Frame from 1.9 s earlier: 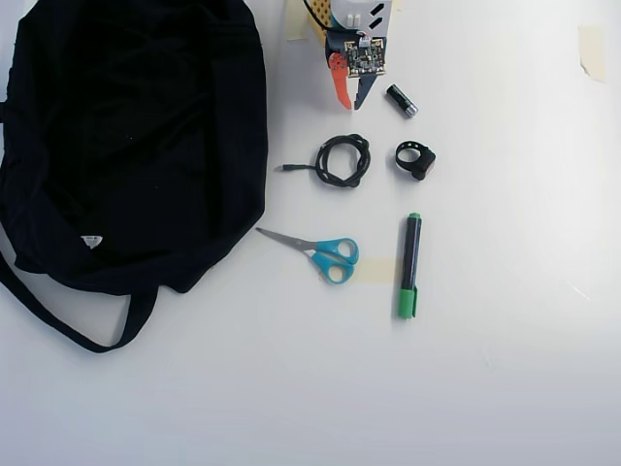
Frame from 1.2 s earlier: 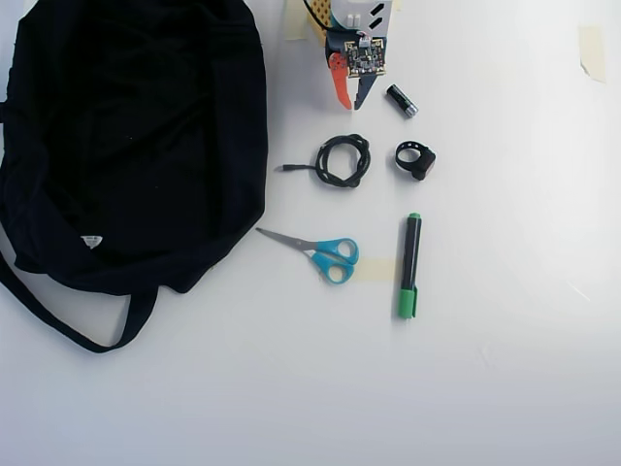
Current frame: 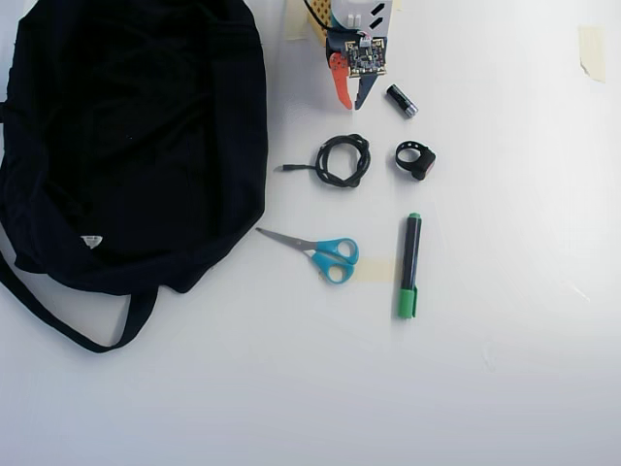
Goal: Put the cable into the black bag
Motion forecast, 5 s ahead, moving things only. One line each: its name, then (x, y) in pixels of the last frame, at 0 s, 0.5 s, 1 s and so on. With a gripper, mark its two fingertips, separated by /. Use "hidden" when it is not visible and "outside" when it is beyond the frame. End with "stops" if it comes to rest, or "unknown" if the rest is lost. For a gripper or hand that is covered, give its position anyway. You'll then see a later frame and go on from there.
gripper: (360, 107)/(360, 108) (364, 128)/(364, 128) (374, 154)/(374, 154) (394, 194)/(393, 194) (405, 246)/(405, 246) (418, 275)/(418, 275) (410, 277)/(410, 277) (401, 271)/(401, 271) (386, 223)/(386, 223) (377, 178)/(377, 178) (374, 153)/(374, 153)

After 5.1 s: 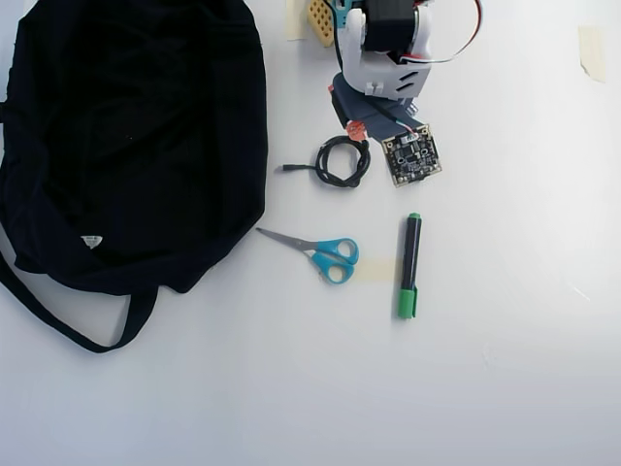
coiled black cable: (338, 162) (338, 162) (338, 162) (338, 162) (338, 162) (338, 162) (338, 162) (338, 162) (338, 162) (340, 159) (347, 152)
gripper: (373, 151)/(373, 151) (373, 150)/(373, 150) (373, 149)/(373, 150) (370, 150)/(362, 162) (353, 154)/(341, 170) (350, 166)/(332, 192) (353, 170)/(336, 195) (353, 165)/(337, 189) (352, 166)/(335, 190) (352, 166)/(335, 190) (350, 166)/(345, 174)

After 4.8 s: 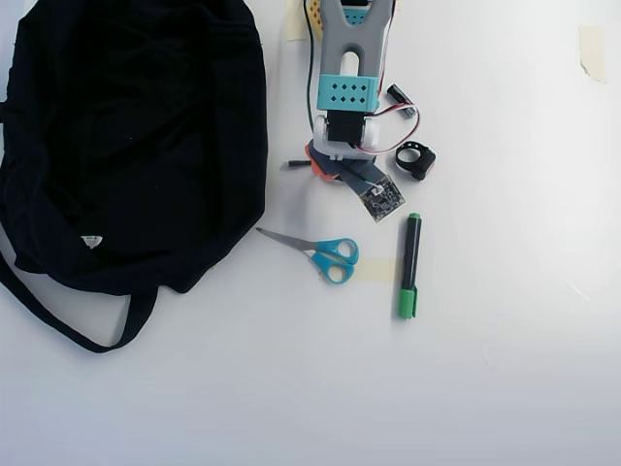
coiled black cable: (343, 155) (351, 146) (354, 143) (355, 144) (358, 143) (363, 125) (310, 117) (171, 80) (123, 89) (125, 97) (126, 98)
gripper: (349, 167)/(340, 181) (350, 166)/(349, 167) (351, 166)/(350, 167) (352, 166)/(351, 167) (355, 172)/(355, 173) (352, 144)/(351, 145) (298, 134)/(297, 134) (176, 101)/(175, 100) (105, 95)/(103, 94) (118, 59)/(85, 32) (312, 99)/(312, 99)

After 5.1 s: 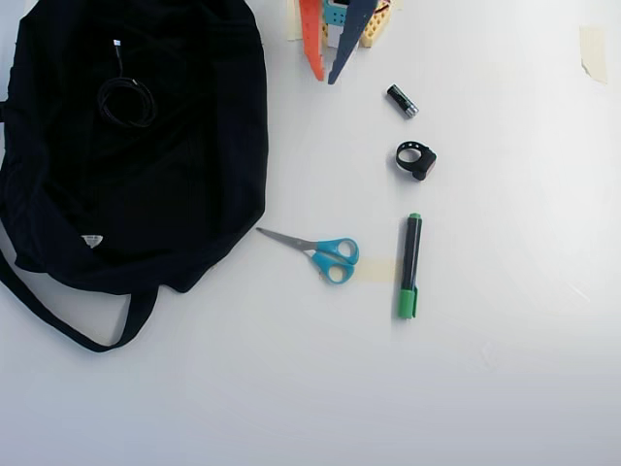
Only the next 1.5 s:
gripper: (327, 100)/(326, 100) (366, 97)/(366, 97) (363, 108)/(363, 108) (363, 108)/(363, 108)

